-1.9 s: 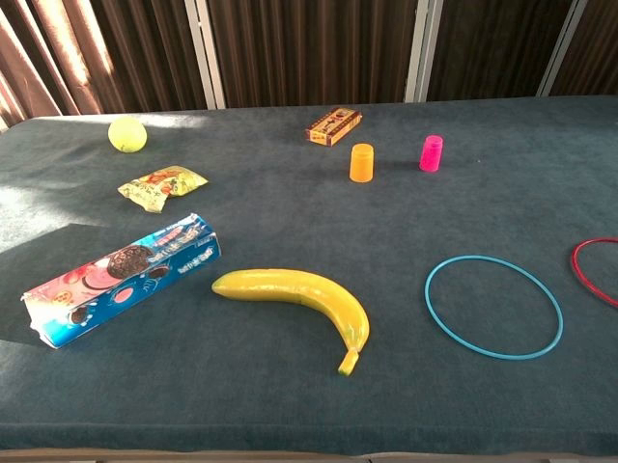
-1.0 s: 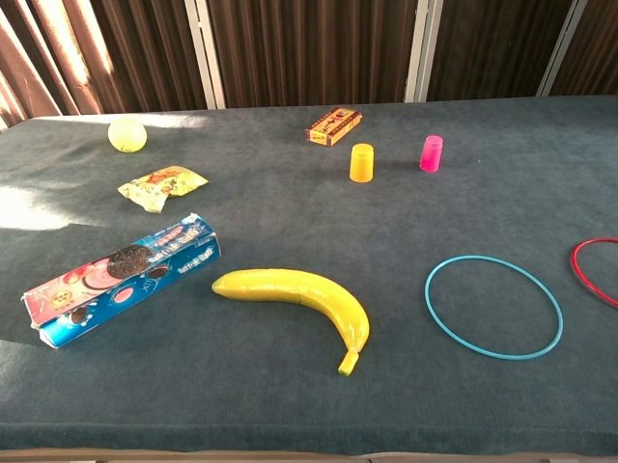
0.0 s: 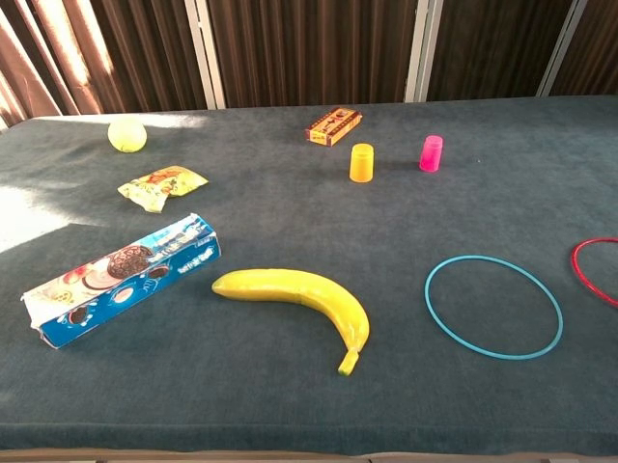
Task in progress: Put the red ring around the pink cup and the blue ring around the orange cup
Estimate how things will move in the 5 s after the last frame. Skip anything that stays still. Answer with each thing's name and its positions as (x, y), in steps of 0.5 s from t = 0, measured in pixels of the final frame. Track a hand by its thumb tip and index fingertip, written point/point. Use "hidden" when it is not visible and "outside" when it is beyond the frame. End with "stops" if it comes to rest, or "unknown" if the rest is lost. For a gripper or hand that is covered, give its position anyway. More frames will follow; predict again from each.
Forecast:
red ring: (616, 276) (616, 276) (616, 275) (616, 273) (616, 255) (592, 152) (522, 129) (474, 151) (438, 165) (438, 173) (438, 175)
five-fingered robot hand: outside outside outside outside outside (603, 165)/(604, 158) (531, 160)/(533, 154) (477, 177)/(479, 172) (440, 188)/(442, 182) (436, 198)/(434, 186) (423, 195)/(415, 173)

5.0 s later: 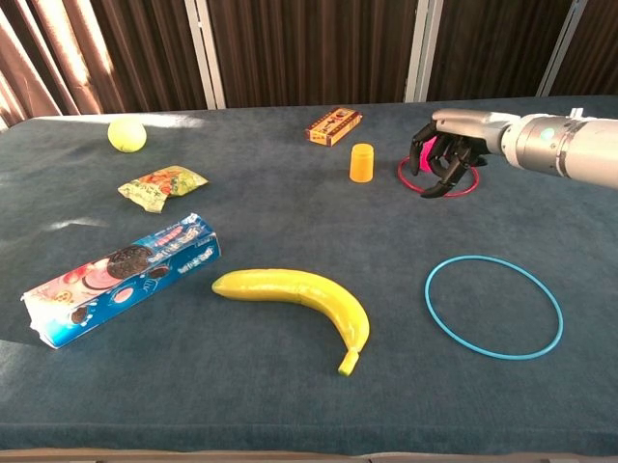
blue ring: (493, 307) (493, 307) (493, 307) (493, 307) (493, 307) (494, 308) (494, 309) (496, 309) (490, 288) (457, 192) (403, 146)
five-fingered robot hand: (423, 195)/(415, 173) (499, 267)/(486, 244) (552, 329)/(537, 311) (557, 355)/(545, 341) (554, 361)/(542, 349) (551, 362)/(538, 349) (549, 362)/(536, 349) (546, 360)/(541, 351) (539, 337)/(533, 330) (490, 236)/(486, 229) (424, 183)/(421, 177)

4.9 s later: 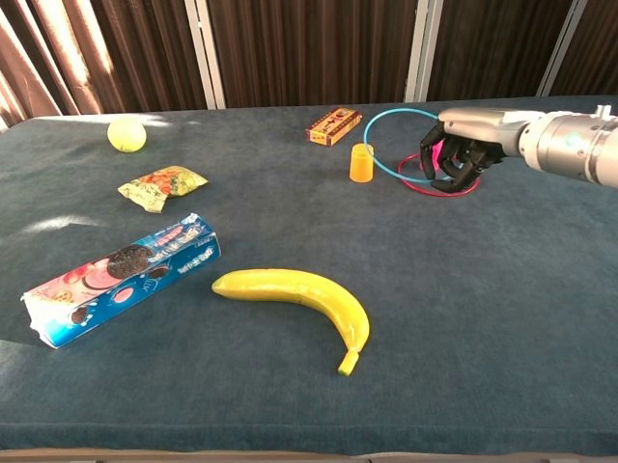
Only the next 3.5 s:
blue ring: (412, 146) (368, 150) (362, 165) (362, 166) (353, 174) (352, 181) (351, 186) (351, 186)
five-fingered robot hand: (434, 183)/(431, 177) (383, 182)/(381, 176) (375, 196)/(374, 190) (377, 199)/(375, 193) (381, 203)/(378, 189) (441, 169)/(429, 135) (489, 142)/(469, 93) outside

